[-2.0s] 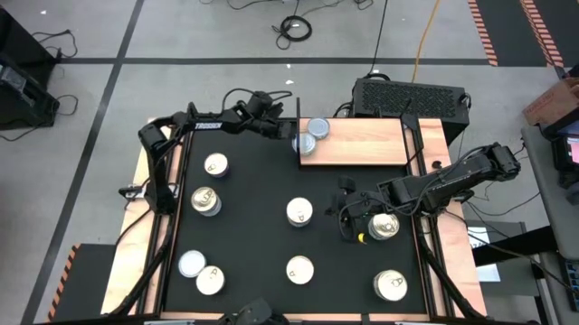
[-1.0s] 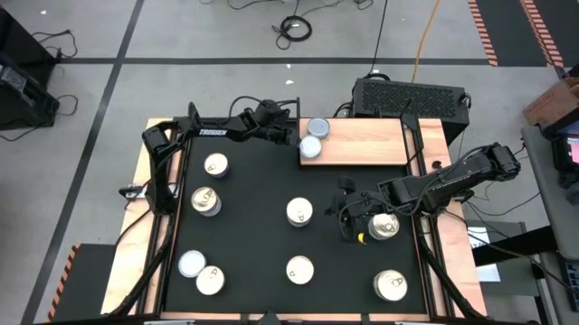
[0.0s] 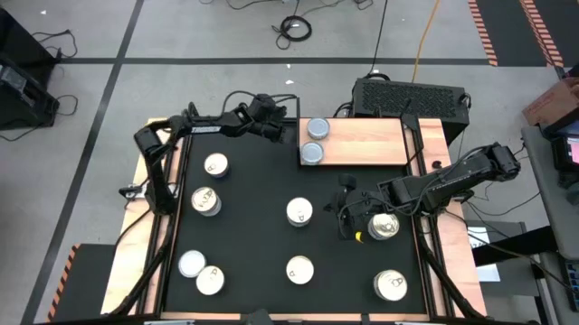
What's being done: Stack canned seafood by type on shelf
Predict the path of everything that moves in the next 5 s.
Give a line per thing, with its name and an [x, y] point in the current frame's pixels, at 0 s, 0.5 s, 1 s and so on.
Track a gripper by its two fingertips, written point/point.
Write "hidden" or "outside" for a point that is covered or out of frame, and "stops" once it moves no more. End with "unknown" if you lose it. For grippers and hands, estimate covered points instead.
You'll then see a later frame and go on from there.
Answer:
silver flat can: [311, 153] [311, 153] [311, 153] [313, 153] [318, 151] [324, 151] [325, 152] [321, 151] stops
left gripper: [289, 146]/[297, 136] [268, 136]/[271, 132] [260, 150]/[260, 148] [262, 156]/[262, 153] stops
right gripper: [323, 209]/[323, 207] [320, 166]/[320, 158] [313, 160]/[312, 144] [314, 162]/[313, 143] [317, 162]/[316, 140] stops

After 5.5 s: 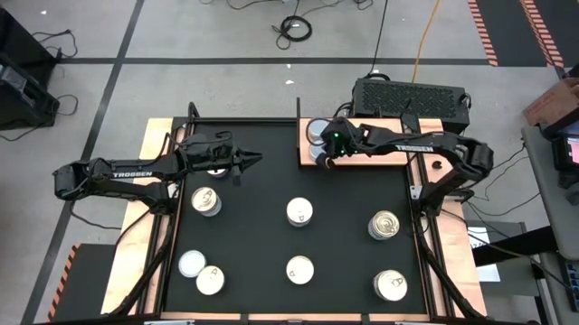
gold pull-tab can: [204, 200] [204, 200] [204, 200] [204, 200] [204, 200] [204, 200] [204, 200] [205, 203] [205, 203] [210, 205] [215, 208]
left gripper: [262, 158]/[262, 155] [261, 167]/[261, 164] [232, 184]/[237, 182] [208, 194]/[220, 192] [200, 199]/[218, 195] [196, 201]/[219, 197] [195, 201]/[220, 198] [194, 203]/[219, 200] [194, 204]/[218, 200] [198, 205]/[222, 201] [203, 207]/[227, 202]
right gripper: [321, 162]/[320, 140] [322, 171]/[321, 158] [321, 204]/[320, 199] [321, 222]/[321, 219] [321, 223]/[321, 220] [321, 223]/[321, 220] [322, 223]/[322, 220] [323, 223]/[323, 220] [324, 223]/[324, 220] stops

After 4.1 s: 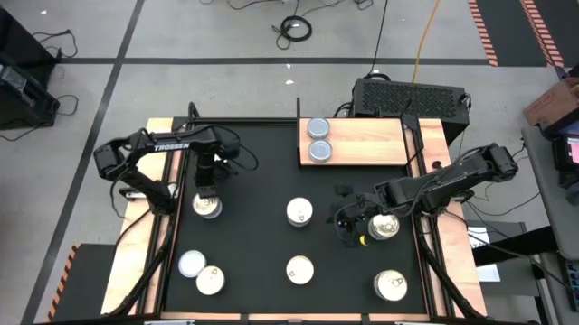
gold pull-tab can: [205, 203] [211, 206] [216, 207] [232, 200] [250, 199] [258, 205] stops
left gripper: [194, 204]/[218, 200] [199, 206]/[223, 201] [204, 206]/[228, 201] [219, 200]/[243, 193] [238, 199]/[260, 191] [245, 204]/[267, 195] [247, 205]/[268, 197] [252, 206]/[262, 201] [254, 204]/[258, 202] stops
right gripper: [325, 223]/[325, 220] [326, 224]/[326, 221] [327, 225]/[327, 222] [327, 224]/[327, 222] [326, 224]/[326, 221] [324, 224]/[324, 221] [324, 223]/[324, 220] [324, 223]/[324, 220] [323, 221]/[323, 218] [329, 202]/[329, 200] [330, 196]/[330, 193]

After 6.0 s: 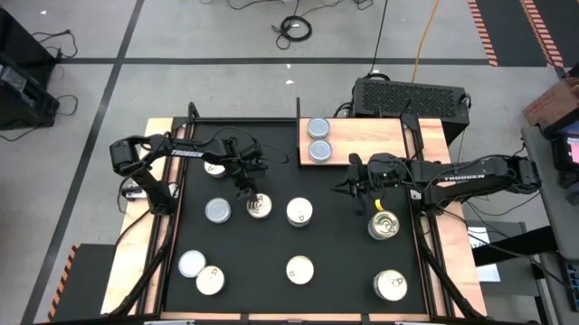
gold pull-tab can: [259, 206] [258, 207] [258, 207] [261, 205] [266, 200] [270, 195] [279, 184] [289, 171] [299, 158] [322, 143] [348, 127]
left gripper: [254, 204]/[257, 202] [255, 201]/[258, 199] [257, 198]/[260, 196] [260, 196]/[263, 194] [265, 191]/[267, 189] [269, 185]/[271, 184] [277, 174]/[280, 172] [286, 160]/[289, 159] [295, 147]/[298, 145] [317, 132]/[319, 130] [341, 117]/[344, 115]
right gripper: [329, 190]/[329, 188] [329, 191]/[329, 188] [329, 191]/[329, 189] [329, 191]/[329, 189] [329, 191]/[329, 189] [330, 192]/[330, 189] [332, 190]/[332, 187] [334, 187]/[334, 184] [336, 184]/[336, 181] [343, 182]/[343, 179] [350, 181]/[350, 178]

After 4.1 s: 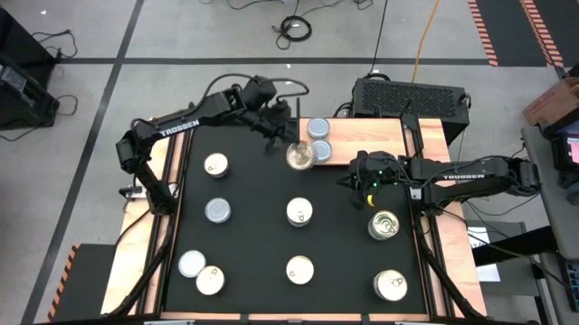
gold pull-tab can: [301, 155] [327, 139] [353, 124] [355, 130] [356, 136] [357, 141] [355, 145] stops
left gripper: [297, 144]/[299, 143] [322, 129]/[324, 127] [346, 114]/[349, 112] [349, 120]/[351, 118] [351, 127]/[353, 124] [351, 132]/[354, 129] [350, 134]/[354, 130] [345, 128]/[349, 124] [306, 125]/[310, 121] [263, 135]/[265, 131] [250, 156]/[250, 152]
right gripper: [337, 183]/[337, 181] [344, 182]/[344, 179] [352, 181]/[352, 178] [352, 180]/[352, 177] [353, 180]/[353, 177] [353, 180]/[353, 177] [353, 180]/[353, 177] [353, 179]/[353, 176] [353, 172]/[353, 168] [353, 162]/[355, 155] [352, 156]/[358, 145]

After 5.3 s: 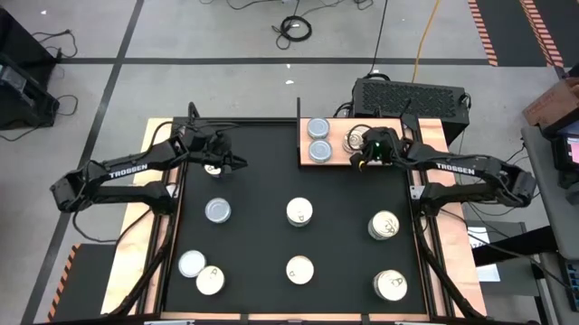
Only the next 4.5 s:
gold pull-tab can: [354, 144] [353, 140] [346, 129] [345, 127] [346, 128] [348, 130] stops
left gripper: [247, 166]/[247, 162] [248, 167]/[248, 163] [248, 167]/[248, 163] [248, 167]/[248, 163] [248, 167]/[248, 164] [249, 168]/[249, 164] [249, 169]/[249, 166] [248, 173]/[249, 169] [246, 193]/[248, 189] [240, 219]/[243, 215]
right gripper: [350, 153]/[360, 140] [347, 149]/[357, 133] [341, 138]/[351, 121] [339, 136]/[349, 118] [341, 137]/[351, 119] [343, 140]/[353, 121] [343, 143]/[351, 126] [338, 146]/[343, 134] [325, 171]/[326, 165] [320, 200]/[320, 196]

